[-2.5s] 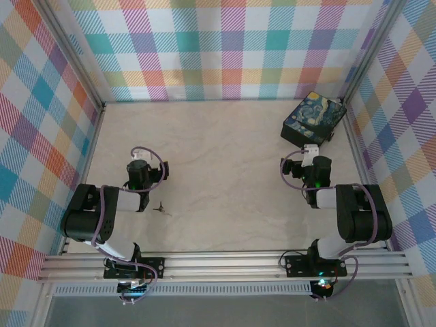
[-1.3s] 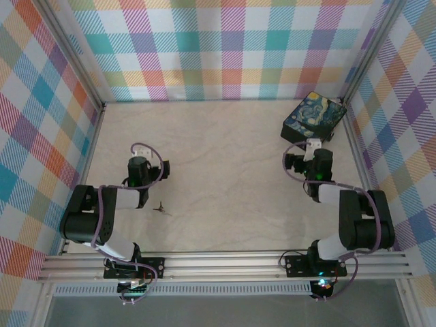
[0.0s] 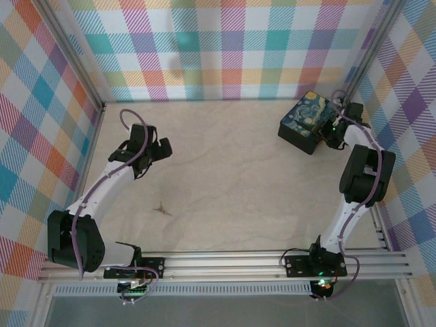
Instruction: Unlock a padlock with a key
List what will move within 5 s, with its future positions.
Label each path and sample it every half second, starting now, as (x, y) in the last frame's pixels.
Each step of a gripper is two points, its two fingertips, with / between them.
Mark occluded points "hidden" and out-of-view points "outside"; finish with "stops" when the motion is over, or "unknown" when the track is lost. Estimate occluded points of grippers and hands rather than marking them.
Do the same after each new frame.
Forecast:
Starry Night tin box: (308, 123) (247, 136) (216, 151) stops
small keys on a ring: (161, 210) (161, 210) (161, 210) (161, 210) (162, 210) (164, 210) (165, 205) (181, 185) (192, 184) (200, 190) (208, 196)
robot's left gripper: (143, 151)/(166, 146) (175, 148)/(198, 143) (169, 170)/(191, 163) (146, 213)/(159, 204) (156, 206)/(165, 200) (161, 205)/(165, 203) (166, 199)/(166, 199) (180, 180)/(180, 180) (207, 157)/(207, 157) (219, 146)/(219, 146) (220, 147)/(220, 147)
robot's right gripper: (318, 132)/(325, 138) (254, 147)/(261, 150) (233, 158)/(245, 162) (237, 156)/(249, 158) (237, 160)/(249, 162) (237, 162)/(249, 163) (239, 165)/(250, 166) (218, 168)/(227, 168) (217, 161)/(221, 162) (220, 152)/(223, 155) (226, 148)/(229, 150)

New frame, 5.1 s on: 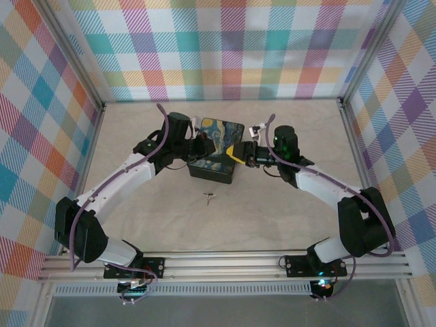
robot's left gripper: (217, 148)/(217, 148) (196, 198)/(201, 197) (203, 196)/(210, 195) (205, 192)/(211, 190) (205, 194)/(208, 193) (207, 192)/(207, 192) (201, 199)/(207, 198) (208, 206)/(216, 205) (208, 203)/(215, 203) (209, 203)/(215, 203) (214, 200)/(215, 200)
robot's right gripper: (229, 147)/(232, 150) (238, 157)/(243, 160) (239, 161)/(244, 164) (239, 163)/(245, 166) (241, 163)/(246, 166) (236, 171)/(242, 174) (237, 183)/(244, 185) (240, 182)/(247, 185) stops

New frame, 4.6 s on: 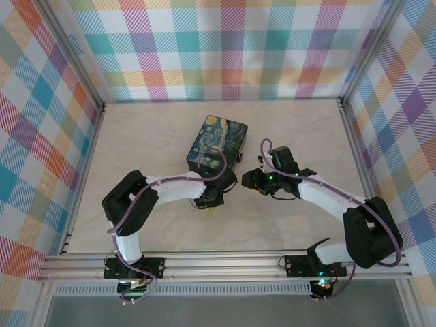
small keys on a ring: (209, 205) (215, 199) (224, 186) (228, 175) (230, 173) (234, 175) stops
robot's left gripper: (210, 203)/(214, 203) (216, 197)/(217, 197) (221, 177)/(221, 177) (226, 171)/(226, 171) (229, 170)/(229, 170) (230, 172)/(230, 172) (235, 176)/(235, 176) (235, 175)/(235, 175) (238, 173)/(238, 173) stops
robot's right gripper: (243, 181)/(250, 183) (241, 181)/(248, 183) (237, 177)/(243, 179) (236, 173)/(240, 174) (235, 174)/(239, 175) (237, 171)/(242, 172) (237, 171)/(241, 171) (237, 174)/(241, 173) (237, 176)/(241, 174) (239, 172)/(241, 171) (240, 171)/(241, 171)

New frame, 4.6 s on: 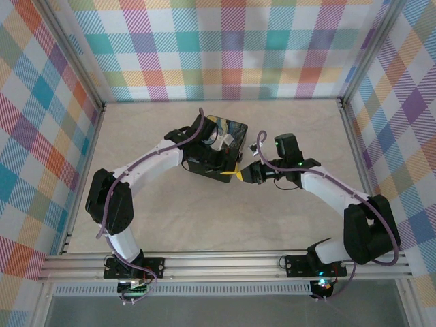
small keys on a ring: (236, 174) (236, 174) (234, 174) (233, 171) (233, 168) (232, 166) (230, 166) (229, 167) (228, 168) (229, 169) (231, 170)
robot's left gripper: (238, 172)/(238, 172) (238, 172)/(238, 172) (228, 167)/(236, 165) (221, 172)/(228, 167) (226, 168)/(231, 164) (227, 170)/(231, 166) (227, 169)/(230, 166) (226, 170)/(229, 167) (227, 168)/(227, 167) (224, 170)/(224, 170) (229, 170)/(229, 170)
robot's right gripper: (239, 172)/(241, 171) (240, 171)/(241, 170) (238, 171)/(239, 171) (237, 166)/(238, 167) (237, 162)/(238, 162) (235, 160)/(235, 161) (232, 162)/(232, 163) (231, 162)/(231, 163) (230, 162)/(231, 163) (239, 160)/(243, 165) (236, 167)/(241, 168)

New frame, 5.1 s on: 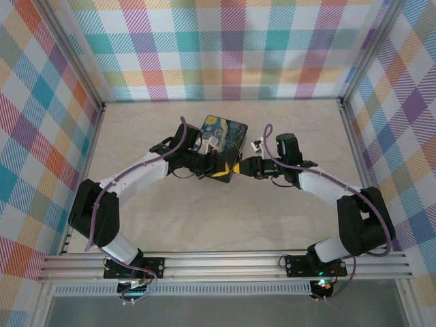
small keys on a ring: (231, 171) (230, 173) (232, 174) (205, 209) stops
robot's left gripper: (229, 171)/(229, 171) (227, 171)/(230, 169) (225, 170)/(228, 169) (220, 175)/(225, 172) (193, 194)/(200, 190) (201, 202)/(207, 201) (208, 211)/(215, 211) (208, 212)/(216, 210) (210, 209)/(212, 208) stops
robot's right gripper: (235, 167)/(240, 168) (235, 169)/(237, 169) (236, 166)/(237, 166) (237, 165)/(237, 165) (218, 197)/(223, 198) (235, 187)/(241, 188) (240, 186)/(246, 188) (247, 183)/(253, 186) stops

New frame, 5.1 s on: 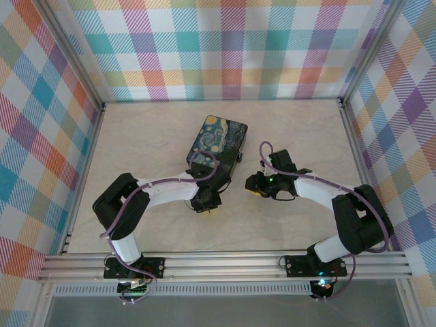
small keys on a ring: (207, 210) (207, 210) (206, 208) hidden hidden hidden hidden hidden (205, 172) (208, 168) (214, 165)
robot's left gripper: (209, 207)/(214, 206) (211, 206)/(212, 206) (209, 204)/(210, 204) (216, 188)/(224, 192) (217, 191)/(222, 198) (217, 194)/(220, 198) (216, 194)/(217, 196) (212, 190)/(212, 190) (207, 175)/(207, 175) (210, 162)/(210, 162) (213, 159)/(213, 159)
robot's right gripper: (247, 185)/(253, 187) (247, 185)/(252, 187) (247, 185)/(252, 187) (260, 175)/(265, 178) (267, 176)/(273, 180) (269, 179)/(274, 183) (269, 180)/(274, 183) (268, 180)/(273, 184) (255, 176)/(260, 179) (224, 171)/(229, 170) (215, 168)/(222, 163)

